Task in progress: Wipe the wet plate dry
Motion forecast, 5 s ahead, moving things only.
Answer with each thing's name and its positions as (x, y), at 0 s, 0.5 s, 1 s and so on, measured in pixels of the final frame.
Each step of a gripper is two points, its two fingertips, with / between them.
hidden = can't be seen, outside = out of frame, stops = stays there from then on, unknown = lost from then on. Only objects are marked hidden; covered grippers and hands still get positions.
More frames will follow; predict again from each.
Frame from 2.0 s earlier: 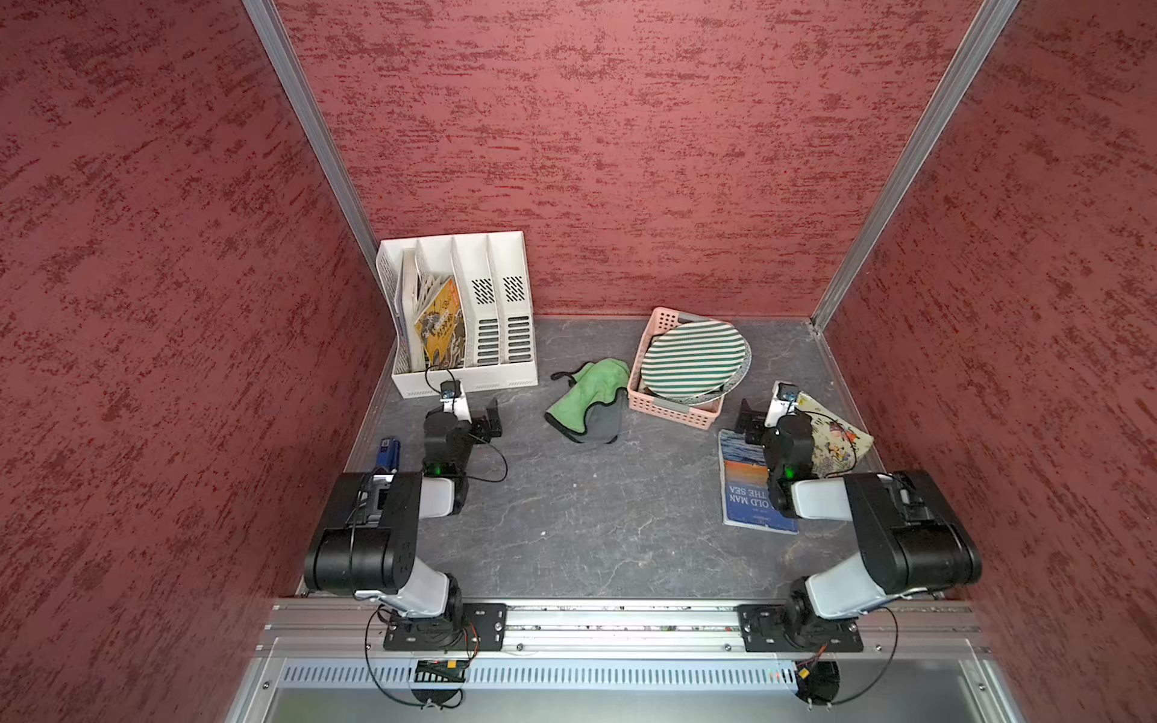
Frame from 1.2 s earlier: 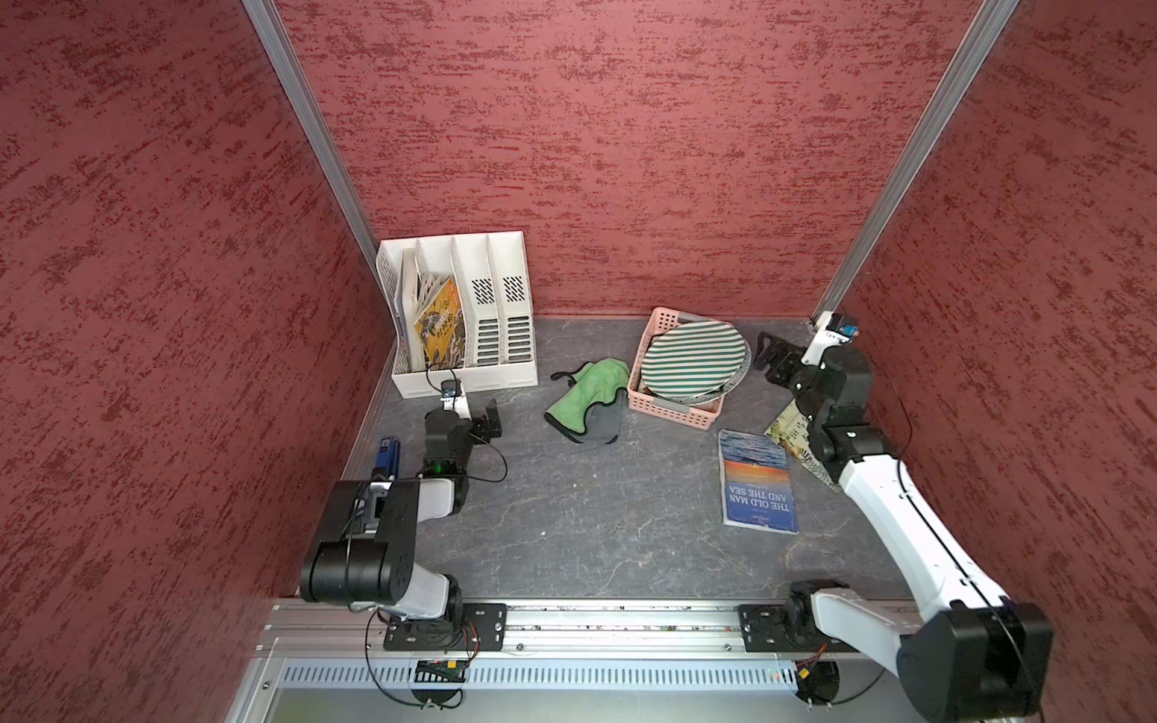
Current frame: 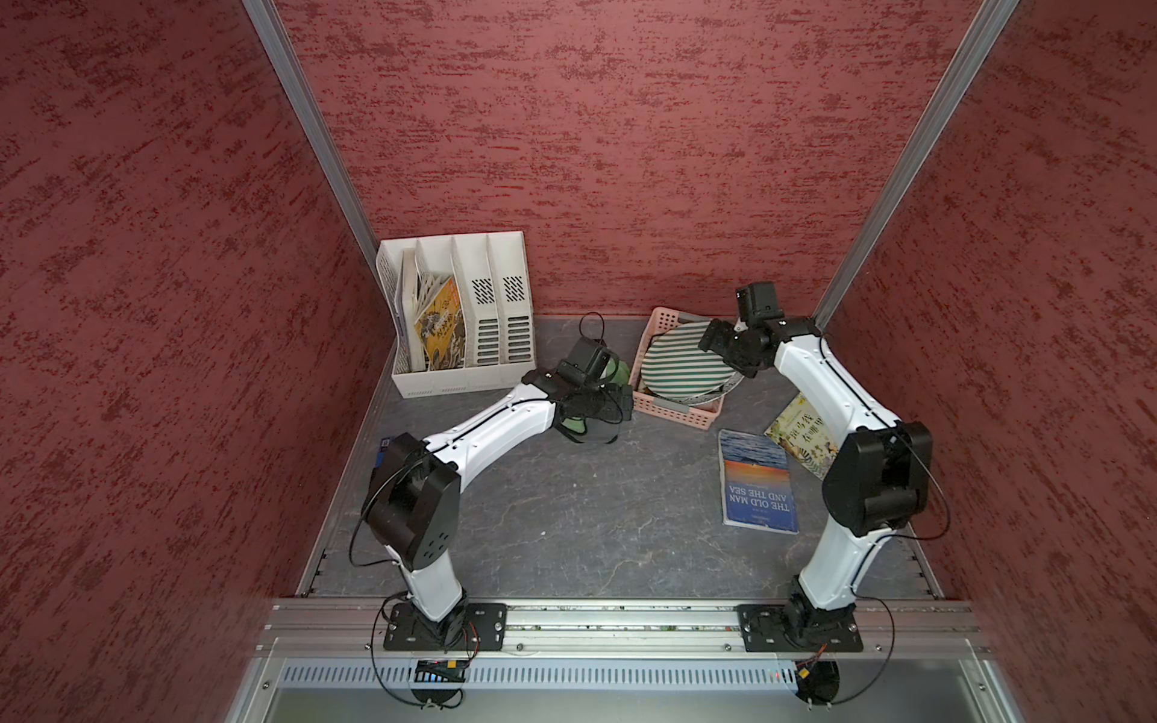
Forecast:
green-and-white striped round plate: (694, 360) (694, 360) (694, 360) (687, 352) (700, 311) (694, 296) (679, 309) (678, 316) (670, 321) (663, 338) (662, 329)
green-and-grey cloth: (588, 396) (588, 396) (588, 396) (588, 396) (588, 398) (591, 405) (675, 343) (693, 311) (654, 299) (680, 291) (636, 283)
robot's left gripper: (590, 403)/(631, 405) (577, 392)/(616, 392) (582, 384)/(621, 384) (584, 385)/(622, 384) (583, 388)/(617, 383) (589, 398)/(590, 398) (667, 269)/(668, 269) (696, 303)/(697, 302) (627, 285)/(628, 285) (690, 281)/(691, 281) (621, 283)/(622, 283)
robot's right gripper: (702, 344)/(732, 362) (707, 334)/(739, 355) (726, 335)/(756, 355) (719, 343)/(721, 345) (730, 300)/(732, 302) (729, 286)/(730, 287) (714, 305)/(715, 307) (710, 308)/(711, 310) (711, 314)/(712, 316) (712, 315)/(713, 316) (728, 300)/(728, 301)

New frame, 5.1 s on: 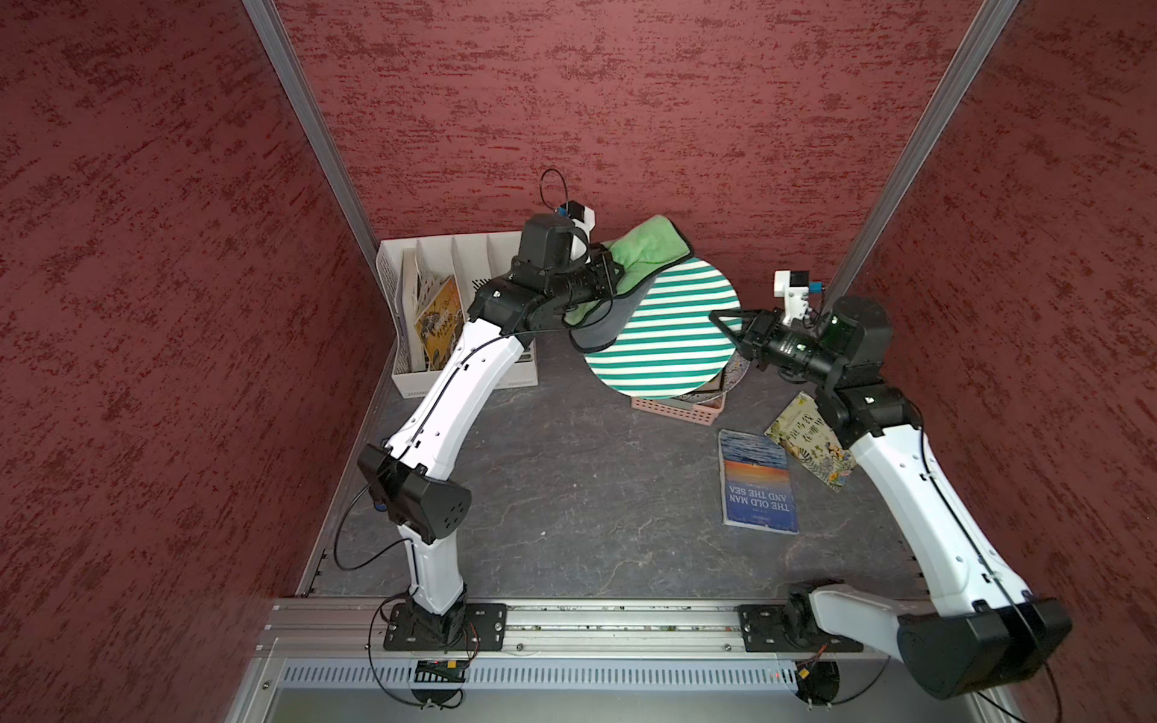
green-and-white striped round plate: (662, 327) (725, 257) (747, 195) (704, 190) (691, 119) (703, 151) (679, 170) (709, 214) (694, 258) (669, 292) (693, 246)
green-and-grey cloth: (627, 282) (711, 291) (656, 175) (646, 126) (736, 230) (647, 190) (669, 219) (666, 266) (680, 287) (685, 287) (659, 289)
robot's left gripper: (623, 272)/(624, 272) (702, 291)/(703, 291) (635, 183)/(635, 182) (657, 125)/(657, 124) (745, 184)/(744, 183) (653, 135)/(653, 133) (731, 201)/(731, 200) (692, 228)/(693, 228) (676, 264)/(677, 264) (692, 268)/(693, 268) (646, 262)/(648, 262)
robot's right gripper: (709, 315)/(709, 316) (768, 258)/(767, 260) (802, 223)/(800, 225) (770, 214)/(768, 215) (762, 143)/(760, 145) (749, 200)/(747, 202) (765, 152)/(763, 154) (742, 230)/(742, 232) (725, 255)/(725, 257) (701, 282)/(702, 283) (692, 276)/(693, 277)

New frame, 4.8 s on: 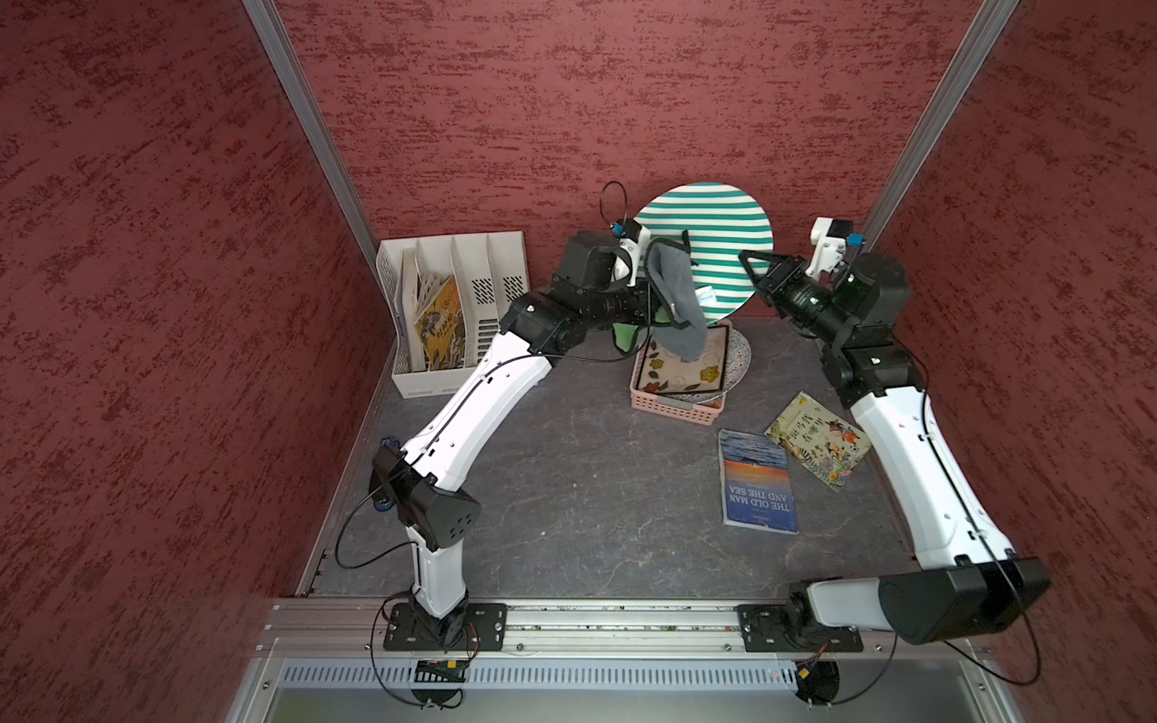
green-and-white striped round plate: (700, 253) (680, 233) (714, 192) (692, 176) (688, 133) (665, 169) (710, 179) (651, 322) (597, 421) (578, 462) (577, 474)
green-and-grey cloth: (663, 298) (651, 269) (595, 249) (595, 172) (692, 197) (630, 176) (640, 217) (549, 267) (545, 331) (556, 360) (558, 366)
robot's left gripper: (665, 294)/(666, 294) (659, 242)/(660, 241) (609, 227)/(609, 226) (636, 136)/(636, 135) (714, 154)/(713, 153) (656, 134)/(655, 133) (683, 169)/(682, 168) (533, 211)/(534, 210) (542, 331)/(543, 331) (546, 326)/(547, 326) (548, 338)/(549, 337)
robot's right gripper: (738, 255)/(739, 256) (720, 228)/(720, 230) (776, 210)/(774, 212) (739, 215)/(737, 217) (764, 126)/(762, 128) (731, 198)/(729, 200) (780, 167)/(778, 169) (704, 312)/(705, 314) (603, 397)/(604, 398) (602, 428)/(604, 429) (609, 445)/(623, 444)

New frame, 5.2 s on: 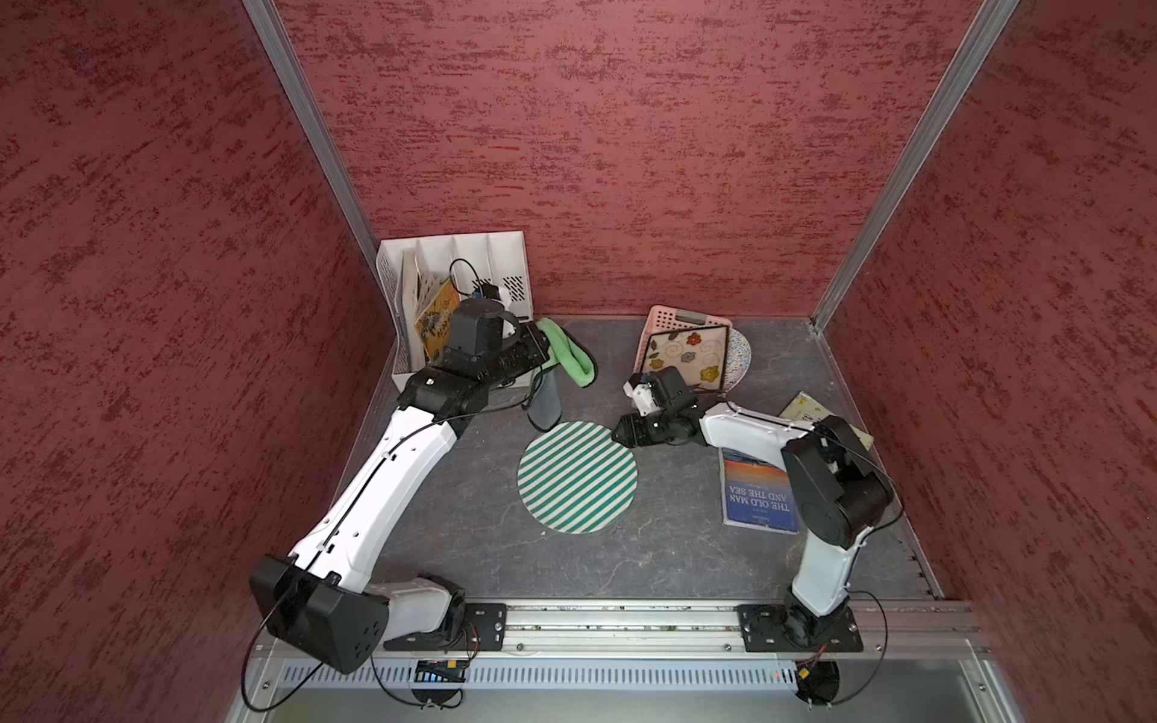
green-and-grey cloth: (559, 369) (562, 370) (567, 373) (570, 374) (573, 376) (575, 373) (601, 356) (661, 332) (654, 329) (645, 316) (644, 301)
square floral plate: (683, 360) (683, 360) (683, 360) (683, 360) (683, 360) (682, 354) (675, 338) (659, 321) (647, 313) (646, 293) (659, 285)
robot's left gripper: (548, 338)/(549, 338) (558, 342)/(559, 341) (564, 344)/(565, 343) (565, 344)/(566, 343) (567, 346)/(568, 345) (569, 345)/(570, 344) (592, 316)/(594, 316) (665, 310)/(667, 310) (658, 328)/(659, 328) (585, 292)/(586, 292) (659, 304)/(660, 304)
robot's right gripper: (611, 439)/(629, 436) (684, 326)/(703, 333) (699, 346)/(725, 356) (722, 335)/(748, 347) (706, 351)/(729, 362) (701, 355)/(707, 360) (707, 329)/(710, 332) (659, 331)/(661, 335) (659, 313)/(660, 318) (656, 326)/(658, 329) (666, 302)/(668, 305)

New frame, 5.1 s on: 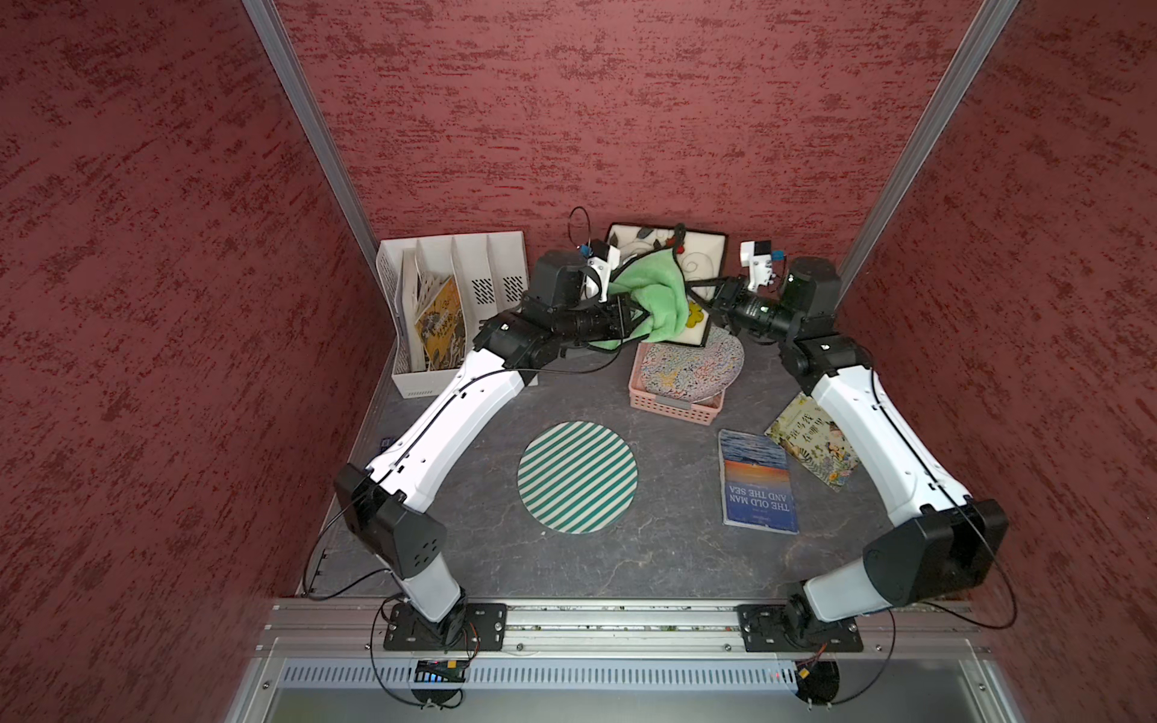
green-and-grey cloth: (644, 298) (628, 282) (665, 256) (624, 224) (598, 201) (590, 183) (614, 205) (590, 196) (649, 252) (644, 244) (651, 270)
square floral plate: (662, 284) (656, 279) (697, 238) (695, 206) (663, 189) (629, 163) (672, 147) (658, 162) (689, 169) (669, 243) (659, 251)
robot's left gripper: (644, 312)/(645, 312) (645, 274)/(646, 274) (622, 252)/(623, 251) (611, 192)/(611, 191) (615, 132)/(614, 131) (662, 145)/(661, 144) (670, 180)/(670, 179) (647, 135)/(647, 134) (674, 254)/(674, 253) (690, 232)/(691, 232) (656, 267)/(657, 267)
robot's right gripper: (681, 286)/(683, 289) (634, 322)/(637, 324) (747, 236)/(745, 242) (727, 227)/(723, 231) (687, 208)/(682, 213) (663, 200)/(658, 203) (710, 178)/(707, 183) (681, 193)/(678, 197) (734, 188)/(733, 193) (671, 264)/(673, 268) (685, 245)/(686, 249)

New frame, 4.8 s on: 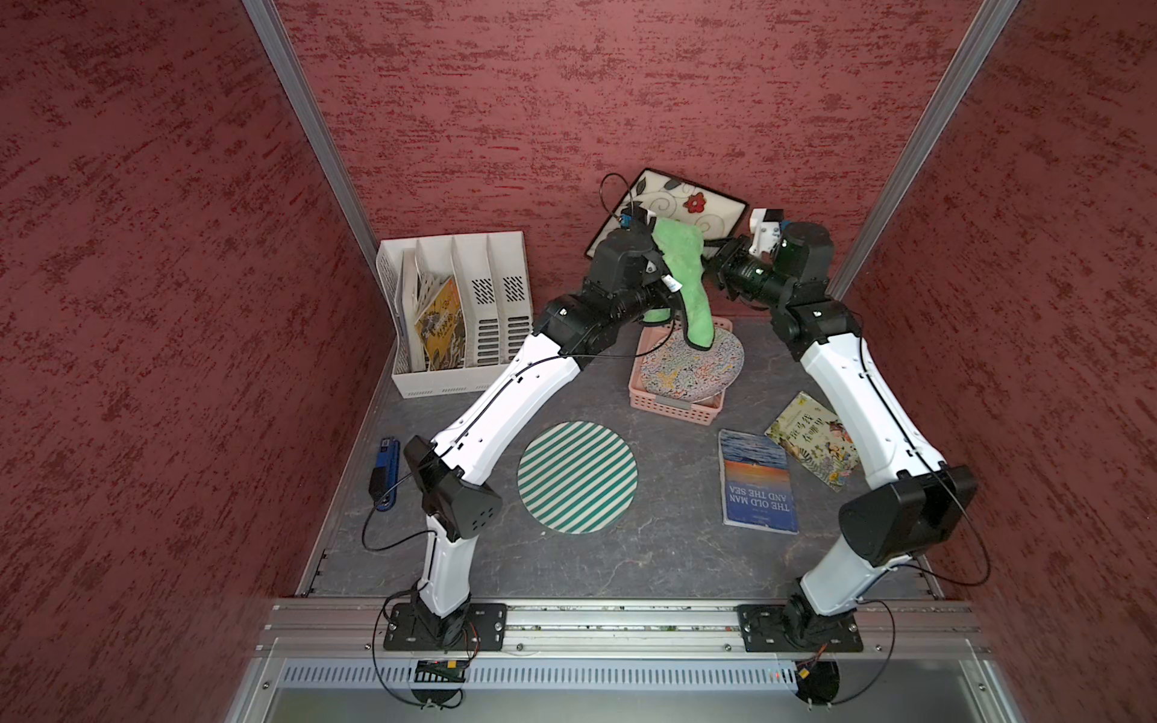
green-and-grey cloth: (676, 275) (613, 262) (617, 251) (626, 250) (605, 230) (564, 174) (615, 198) (628, 200) (624, 185) (636, 225) (646, 280)
square floral plate: (665, 233) (649, 277) (624, 293) (616, 291) (681, 214) (645, 202) (654, 137) (682, 119) (666, 105) (682, 205) (658, 235)
robot's left gripper: (678, 269)/(679, 269) (608, 251)/(609, 251) (665, 269)/(666, 269) (628, 234)/(630, 234) (575, 225)/(576, 224) (604, 161)/(604, 160) (680, 167)/(680, 166) (636, 151)/(636, 150) (680, 142)/(679, 141) (675, 223)/(676, 222) (642, 273)/(643, 273)
robot's right gripper: (689, 244)/(691, 248) (675, 285)/(676, 289) (682, 263)/(683, 267) (646, 296)/(647, 298) (782, 203)/(779, 208) (681, 227)/(677, 231) (674, 165)/(669, 167) (697, 191)/(693, 195) (691, 148)/(686, 150) (720, 210)/(720, 215) (668, 255)/(669, 259)

